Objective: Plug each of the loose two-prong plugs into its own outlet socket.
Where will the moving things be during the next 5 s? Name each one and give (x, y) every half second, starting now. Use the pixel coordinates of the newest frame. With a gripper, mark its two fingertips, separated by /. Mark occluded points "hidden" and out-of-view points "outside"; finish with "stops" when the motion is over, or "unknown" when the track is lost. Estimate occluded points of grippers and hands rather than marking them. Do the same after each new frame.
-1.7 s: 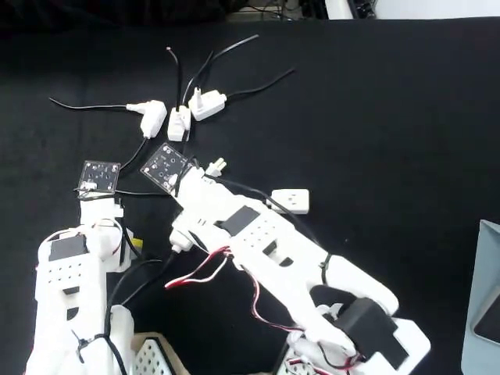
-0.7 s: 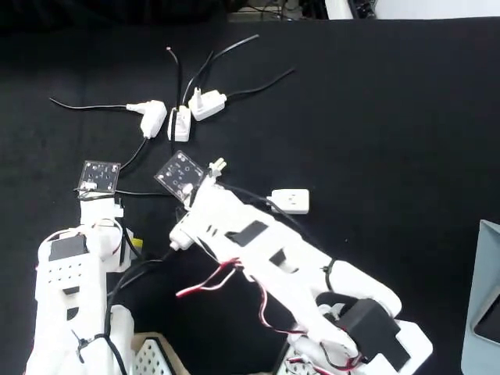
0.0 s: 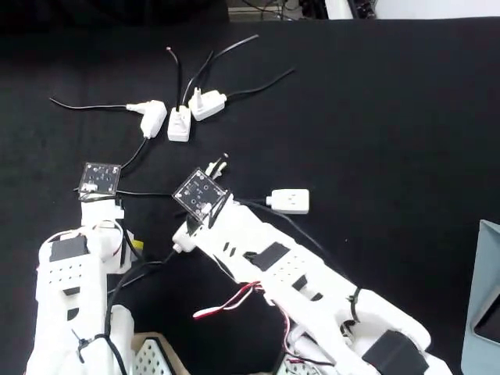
left gripper: (141, 248)/(129, 248) (141, 248)/(129, 248) (141, 248)/(129, 248) (141, 248)/(129, 248) (141, 248)/(129, 248) (141, 248)/(129, 248) (141, 248)/(129, 248) (141, 248)/(129, 248) (147, 215)/(129, 217) (166, 202)/(144, 203) (178, 202)/(155, 201)

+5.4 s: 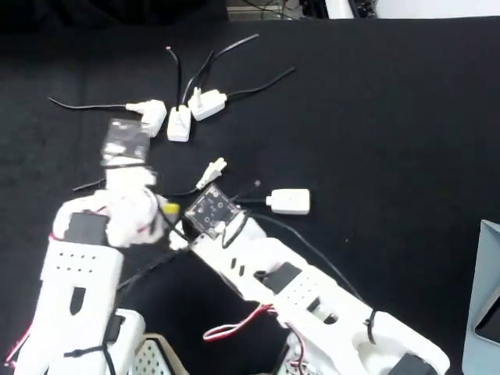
white outlet socket with black cord: (184, 232) (184, 232) (184, 232) (184, 232) (184, 233) (185, 234) (186, 234) (184, 224) (182, 199) (180, 174) (183, 162)
white two-prong plug with black cord: (192, 222) (191, 220) (190, 217) (191, 215) (191, 216) (192, 219) (194, 219) (193, 209) (192, 185) (191, 160) (194, 146)
left gripper: (177, 209)/(153, 206) (134, 208)/(115, 213) (134, 209)/(116, 214) stops
right gripper: (187, 227)/(197, 218) (186, 225)/(195, 216) (185, 221)/(195, 213) (186, 220)/(195, 211) (186, 221)/(196, 212) (188, 223)/(197, 215) (189, 224)/(198, 215) (189, 214)/(198, 205) (188, 190)/(197, 181) (187, 166)/(196, 157) (190, 152)/(200, 144)

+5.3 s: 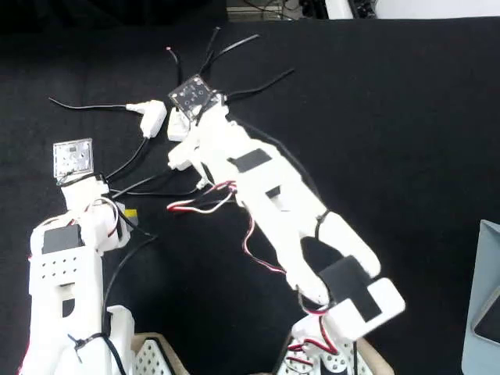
white two-prong plug with black cord: (212, 173) (212, 173) (211, 175) (210, 180) (215, 190) (215, 235) (216, 245) (220, 251) (219, 252) (205, 239) (192, 226)
left gripper: (135, 213)/(116, 217) (136, 213)/(117, 218) (136, 214)/(117, 218) (137, 215)/(118, 219) (137, 215)/(118, 219) (137, 215)/(118, 219) (137, 215)/(118, 219) (137, 215)/(118, 219) (137, 215)/(118, 219) (148, 201)/(117, 207) (160, 188)/(115, 195)
right gripper: (191, 145)/(202, 136) (198, 169)/(199, 153) (204, 182)/(201, 165) (210, 186)/(205, 174) (217, 195)/(212, 184) (215, 240)/(214, 229) (215, 250)/(216, 239) (220, 256)/(219, 245) (219, 258)/(218, 247) (205, 246)/(207, 235) (191, 233)/(197, 222)

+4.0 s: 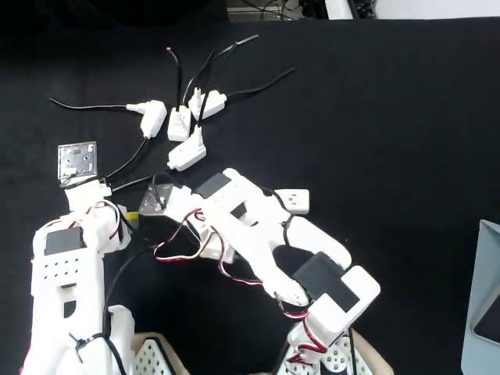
white two-prong plug with black cord: (219, 252) (205, 239) (192, 226) (189, 212) (230, 192) (271, 173) (311, 165) (326, 163) stops
white outlet socket with black cord: (289, 202) (289, 202) (289, 202) (289, 202) (289, 202) (289, 202) (289, 202) (289, 202) (283, 197) (249, 185) (210, 205)
left gripper: (137, 215)/(118, 219) (148, 201)/(117, 207) (160, 188)/(115, 195) (170, 179)/(116, 186) (179, 185)/(127, 188) (187, 191)/(137, 189) (218, 219)/(192, 206) (232, 212)/(217, 198) (232, 210)/(226, 203) (209, 214)/(205, 208) (174, 236)/(168, 230)
right gripper: (219, 258)/(218, 247) (205, 246)/(207, 235) (191, 233)/(197, 222) (189, 219)/(196, 208) (230, 200)/(235, 188) (271, 180)/(274, 167) (310, 172)/(314, 159) (323, 171)/(328, 158) stops

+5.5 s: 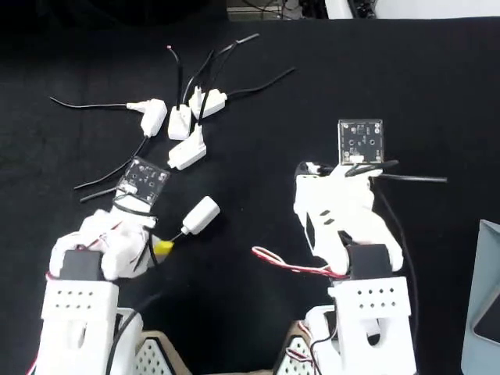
white two-prong plug with black cord: (316, 169) (316, 169) (316, 169) (316, 169) (314, 172) (310, 172) (299, 173) (235, 190) (193, 204) (191, 210) (196, 203)
white outlet socket with black cord: (201, 216) (197, 211) (192, 207) (188, 202) (190, 202) (191, 207) (186, 222) (186, 223) (184, 225) (184, 227) (189, 219)
left gripper: (172, 246)/(155, 237) (181, 236)/(161, 226) (190, 226)/(167, 215) (199, 216)/(173, 203) (206, 215)/(182, 199) (202, 220)/(180, 205) (197, 227)/(173, 214) (149, 220)/(125, 220) (134, 216)/(98, 222) stops
right gripper: (312, 176)/(318, 163) (312, 176)/(318, 163) (312, 176)/(318, 163) (312, 176)/(318, 163) (311, 178)/(316, 166) (307, 179)/(312, 166) (297, 180)/(301, 168) (234, 197)/(237, 184) (189, 209)/(198, 200) (187, 216)/(196, 206) (192, 208)/(201, 199)

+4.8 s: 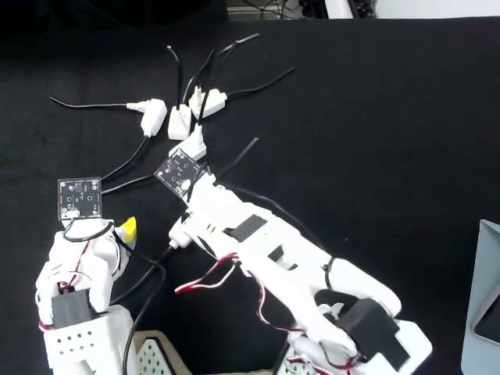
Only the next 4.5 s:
white two-prong plug with black cord: (192, 213) (202, 188) (213, 163) (219, 148) stops
white outlet socket with black cord: (185, 229) (195, 204) (206, 178) (212, 163) stops
left gripper: (134, 217)/(98, 223) (134, 217)/(98, 223) (134, 217)/(98, 223) (135, 218)/(99, 224) (122, 227)/(100, 228) (117, 231)/(104, 228) (130, 227)/(117, 224) (145, 223)/(131, 220) (141, 232)/(132, 230) (139, 238)/(132, 236)
right gripper: (188, 218)/(197, 209) (198, 193)/(207, 183) (208, 168)/(218, 158) (216, 156)/(229, 144) (243, 187)/(258, 178) (272, 215)/(285, 211) (281, 233)/(293, 230) (283, 254)/(294, 250) (284, 261)/(295, 257) (284, 261)/(295, 257)

